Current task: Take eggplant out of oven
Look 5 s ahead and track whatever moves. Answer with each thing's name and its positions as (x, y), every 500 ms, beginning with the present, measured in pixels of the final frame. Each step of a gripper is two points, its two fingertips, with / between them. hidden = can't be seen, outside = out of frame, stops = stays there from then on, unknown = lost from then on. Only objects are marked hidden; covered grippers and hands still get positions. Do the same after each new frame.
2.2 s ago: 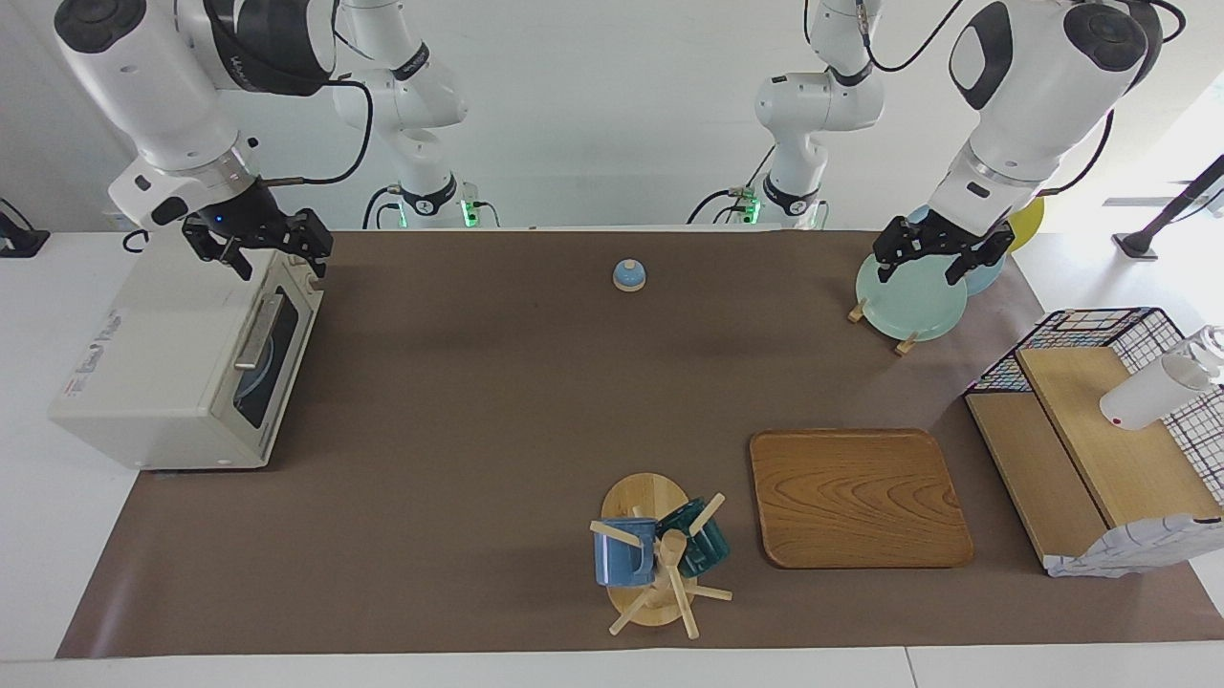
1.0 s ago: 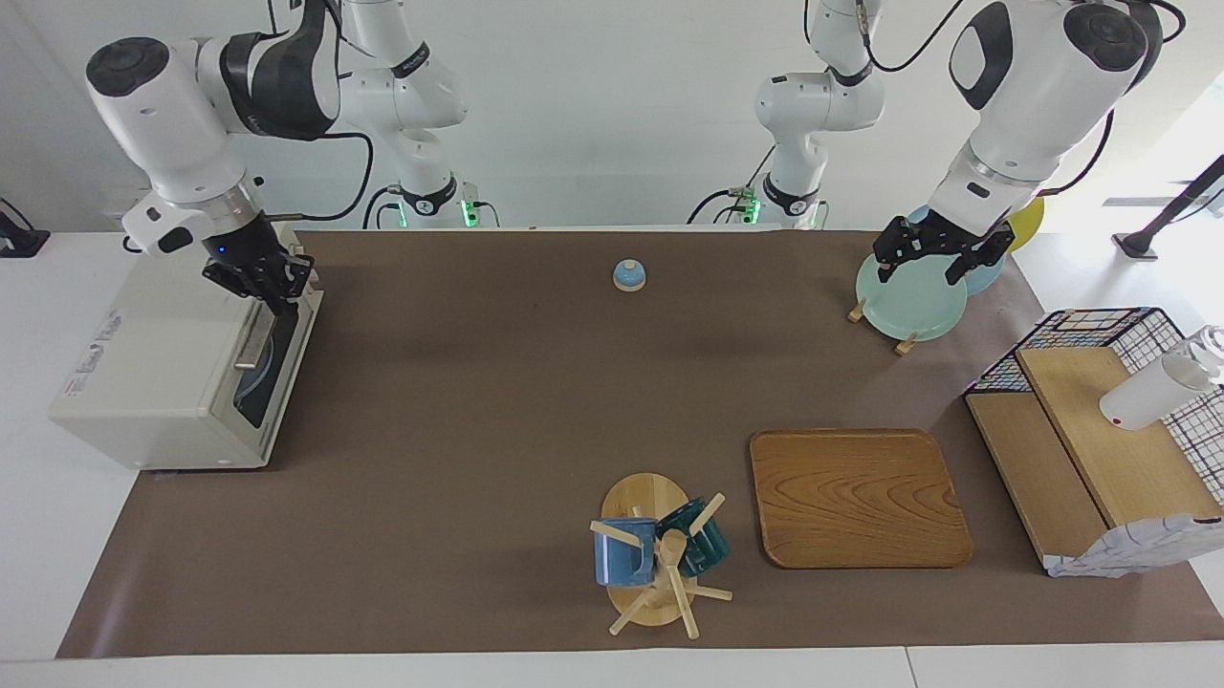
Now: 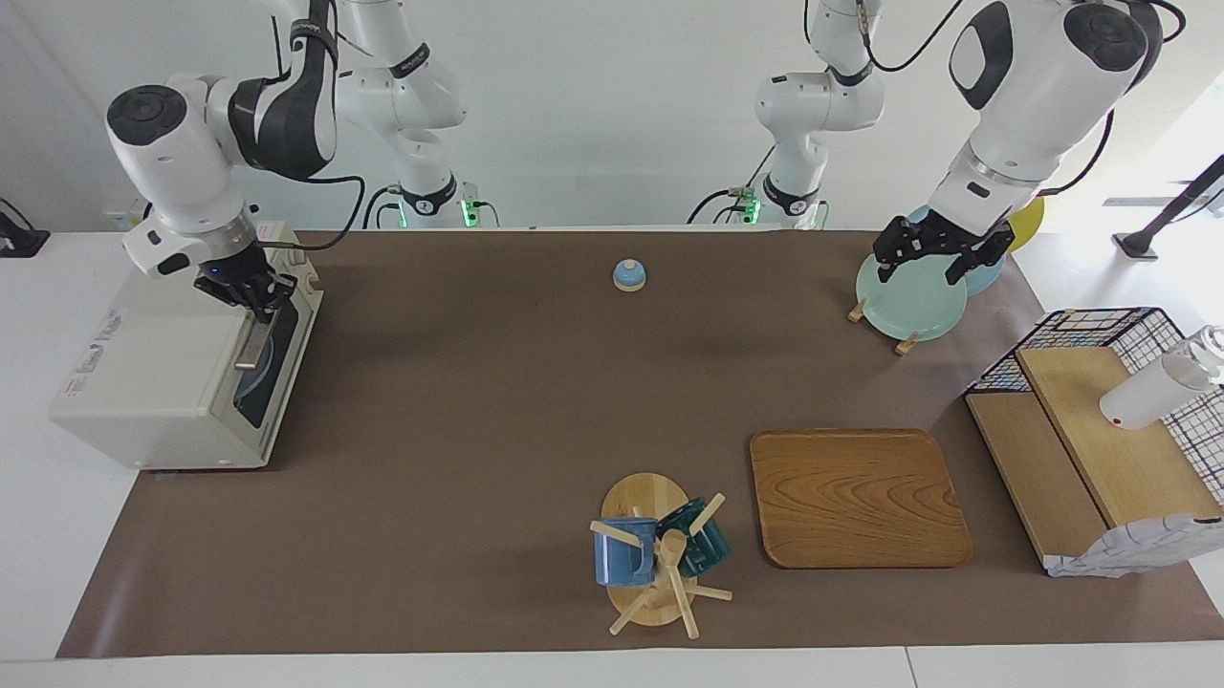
oven door with glass window: (270, 355) (270, 355) (280, 354) (302, 359) (322, 374) (331, 383) stops
dark purple eggplant: hidden hidden hidden (232, 360) (250, 364) (261, 365) stops
robot's right gripper: (265, 319)/(266, 319) (268, 320)/(268, 320) (294, 329)/(295, 329) (340, 354)/(340, 354) (372, 380)/(372, 380) (387, 398)/(387, 398) (392, 401)/(392, 401) (419, 392)/(427, 391) (334, 365)/(354, 366) (312, 364)/(331, 365) (318, 368)/(335, 369)

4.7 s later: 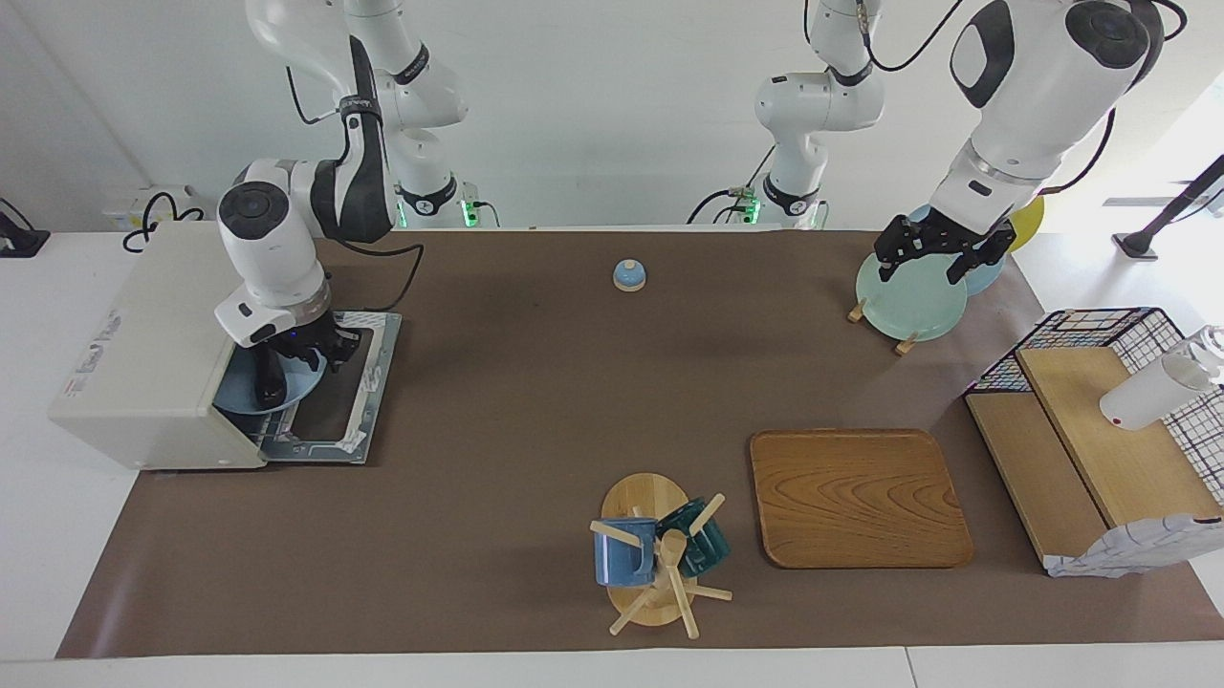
light blue plate: (266, 365) (266, 365) (276, 368) (380, 360) (552, 333) (597, 350) (618, 361) stops
dark purple eggplant: (266, 367) (266, 367) (274, 369) (372, 362) (547, 334) (590, 350) (621, 359) (625, 363) (614, 365) stops
robot's left gripper: (888, 277)/(951, 277) (888, 277)/(952, 277) (888, 277)/(952, 277) (888, 277)/(952, 277) (888, 277)/(952, 277) (888, 277)/(952, 278) (892, 281)/(956, 281) (889, 282)/(953, 282) (835, 297)/(895, 299) (700, 325)/(757, 328) (616, 364)/(668, 367)
robot's right gripper: (316, 368)/(334, 369) (318, 365)/(333, 366) (331, 362)/(333, 362) (436, 350)/(437, 350) (607, 331)/(608, 332) (656, 360)/(657, 360) (668, 367)/(683, 368) (609, 363)/(619, 364) (448, 381)/(449, 381) (399, 395)/(400, 395) (391, 396)/(392, 397)

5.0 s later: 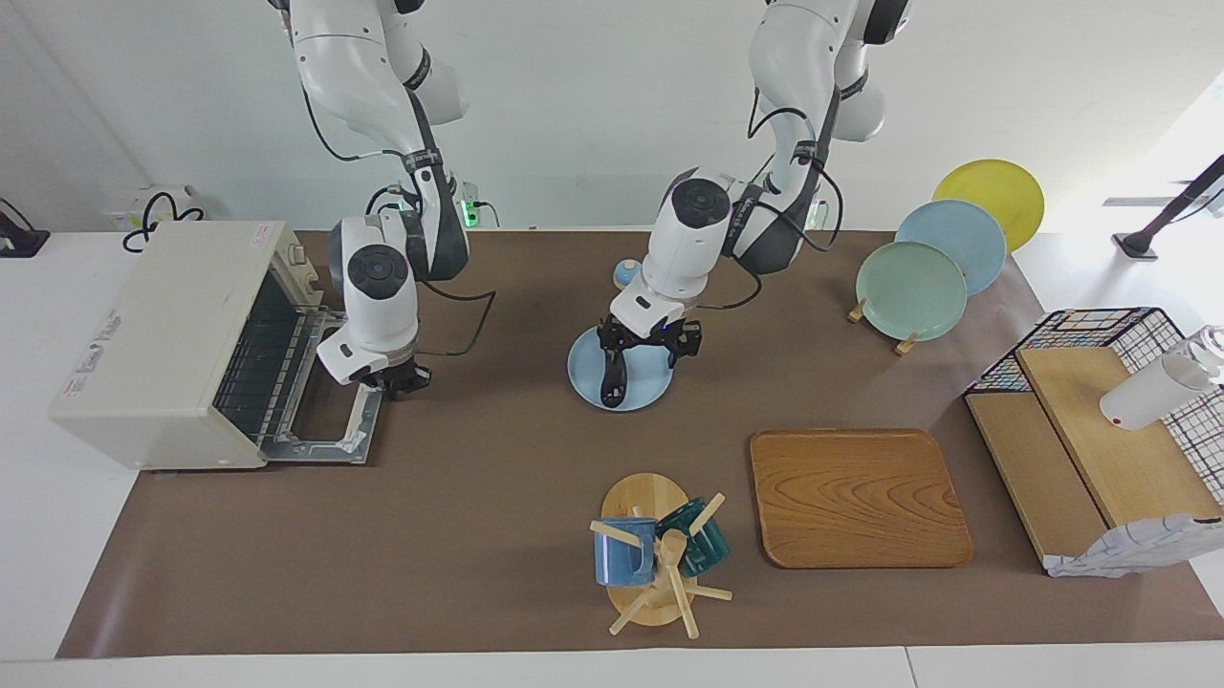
oven door with glass window: (333, 386) (329, 382) (316, 368) (287, 360) (270, 355) stops
dark purple eggplant: (614, 365) (614, 365) (617, 365) (666, 372) (746, 398) (819, 458) (860, 493) stops
robot's left gripper: (616, 364)/(667, 368) (588, 369)/(638, 375) (589, 370)/(629, 375) (616, 378)/(635, 380) (746, 403)/(768, 403) (852, 454)/(873, 454) (849, 496)/(870, 496) (841, 493)/(882, 493) (896, 425)/(955, 424) (930, 287)/(994, 286) (905, 256)/(965, 255)
robot's right gripper: (391, 396)/(392, 397) (386, 397)/(387, 397) (357, 369)/(357, 369) (265, 335)/(266, 335) (274, 309)/(274, 309) (295, 284)/(296, 284) (283, 284)/(323, 282) (256, 288)/(325, 287) stops

